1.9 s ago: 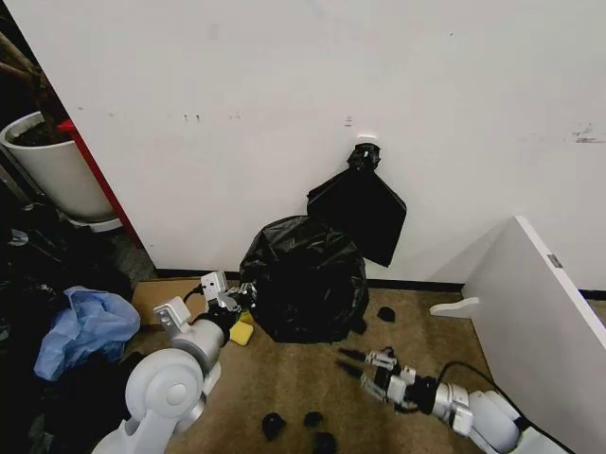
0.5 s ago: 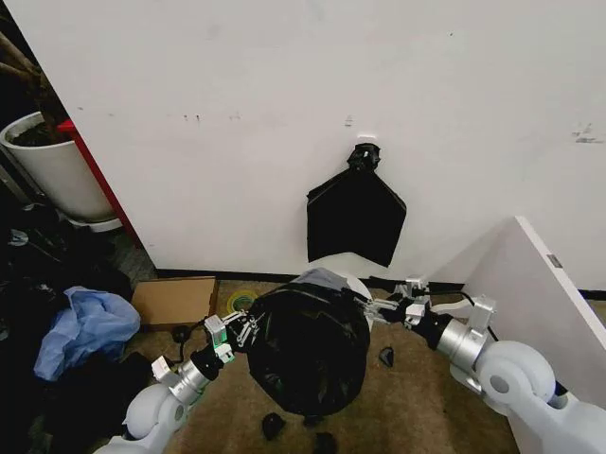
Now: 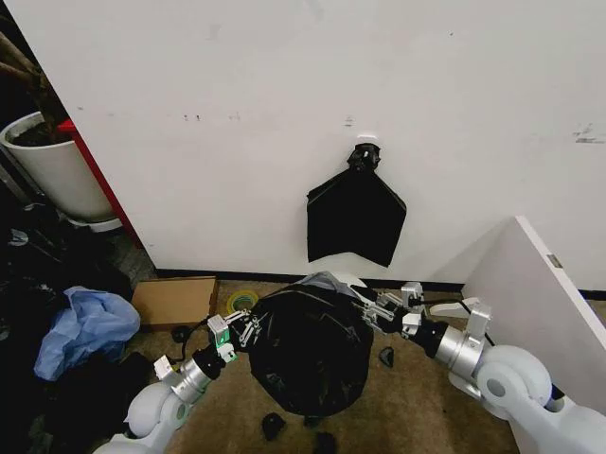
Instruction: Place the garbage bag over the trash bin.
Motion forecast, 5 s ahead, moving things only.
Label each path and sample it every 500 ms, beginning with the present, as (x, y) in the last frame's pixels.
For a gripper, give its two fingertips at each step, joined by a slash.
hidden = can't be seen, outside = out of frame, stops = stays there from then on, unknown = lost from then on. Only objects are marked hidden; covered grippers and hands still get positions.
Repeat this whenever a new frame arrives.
black garbage bag: (311, 345) (312, 339) (314, 329) (315, 319) (329, 323) (344, 328) (354, 331) stops
white trash bin: (314, 338) (314, 332) (317, 327) (319, 316) (332, 322) (344, 328) (353, 331) stops
robot's left gripper: (273, 301)/(274, 302) (271, 295)/(272, 296) (276, 290)/(277, 291) (265, 277)/(267, 278) (265, 279)/(266, 279) (293, 297)/(295, 297) (307, 297)/(308, 297) (306, 301)/(307, 301) (307, 304)/(309, 304) (299, 302)/(300, 302) (305, 308)/(307, 308)
robot's right gripper: (353, 289)/(342, 296) (352, 286)/(352, 287) (379, 275)/(379, 275) (412, 266)/(398, 267) (394, 279)/(370, 283) (371, 309)/(371, 309) (364, 315)/(364, 315) (358, 302)/(358, 302) (362, 291)/(362, 291) (359, 286)/(359, 286) (340, 287)/(340, 287)

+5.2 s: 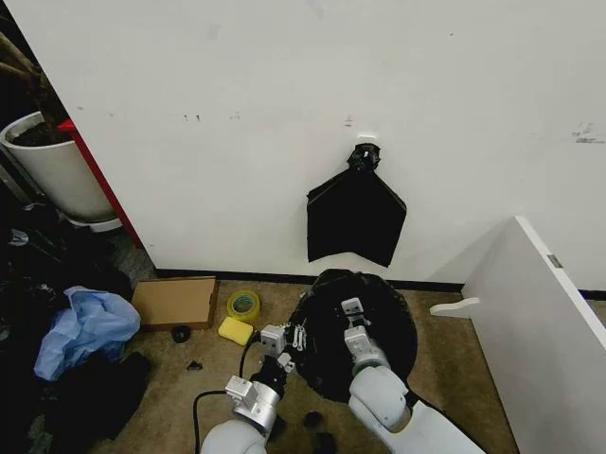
black garbage bag: (353, 335) (340, 332) (332, 324) (329, 317) (330, 317) (333, 317) (336, 316) (325, 314) (326, 323) (328, 333) (320, 332)
white trash bin: (352, 335) (339, 332) (332, 323) (330, 315) (331, 316) (334, 314) (337, 312) (326, 312) (328, 319) (330, 326) (321, 327)
robot's left gripper: (305, 308)/(306, 308) (294, 303)/(295, 303) (284, 293)/(285, 294) (282, 290)/(284, 290) (282, 290)/(283, 290) (287, 290)/(288, 291) (287, 288)/(289, 288) (278, 285)/(279, 286) (264, 282)/(265, 282) (275, 290)/(276, 291) (280, 289)/(281, 289)
robot's right gripper: (353, 291)/(353, 291) (342, 296)/(342, 296) (325, 341)/(325, 341) (325, 322)/(325, 322) (340, 312)/(340, 312) (327, 323)/(327, 323) (335, 300)/(335, 300) (321, 294)/(317, 296) (309, 276)/(287, 295) (383, 231)/(344, 239) (390, 223)/(352, 235)

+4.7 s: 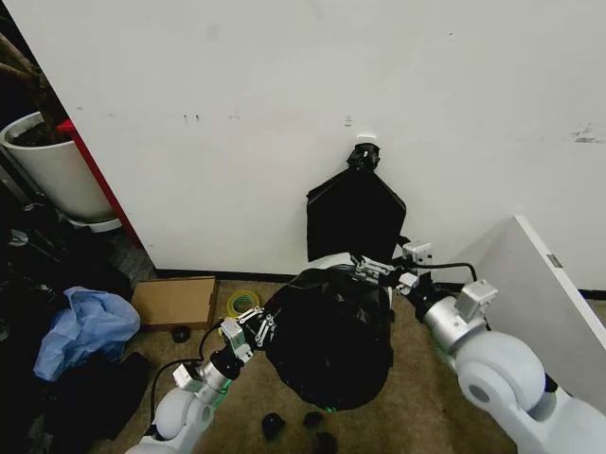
black garbage bag: (329, 337) (314, 328) (302, 316) (287, 299) (281, 289) (285, 283) (287, 292) (292, 297) (290, 320) (296, 346) (295, 351)
white trash bin: (330, 329) (315, 326) (302, 316) (289, 302) (284, 293) (289, 288) (292, 295) (295, 300) (292, 323) (297, 348) (296, 354)
robot's left gripper: (285, 295)/(286, 296) (270, 292)/(271, 292) (255, 311)/(256, 311) (245, 302)/(246, 301) (235, 291)/(236, 290) (240, 287)/(241, 286) (242, 289)/(243, 288) (248, 299)/(249, 298) (246, 315)/(247, 315) (255, 330)/(256, 329) (244, 334)/(262, 327)
robot's right gripper: (387, 235)/(350, 246) (373, 228)/(335, 246) (378, 269)/(338, 286) (366, 299)/(329, 320) (367, 318)/(331, 337) (363, 316)/(333, 344) (372, 303)/(341, 332) (414, 266)/(380, 291) (448, 261)/(407, 266) (438, 259)/(397, 267) (438, 261)/(397, 270)

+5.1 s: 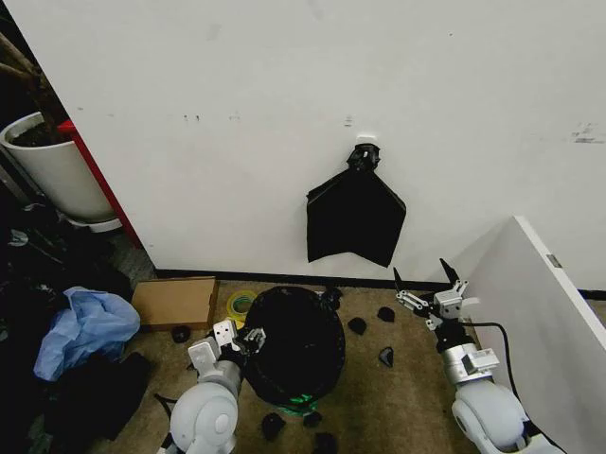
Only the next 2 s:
robot's left gripper: (238, 333)/(261, 325) (229, 348)/(260, 333) (234, 324)/(266, 312) (210, 305)/(248, 297) (185, 258)/(234, 256)
robot's right gripper: (439, 261)/(398, 270) (436, 262)/(396, 271) (439, 263)/(398, 273) (442, 262)/(400, 270) (452, 255)/(406, 260)

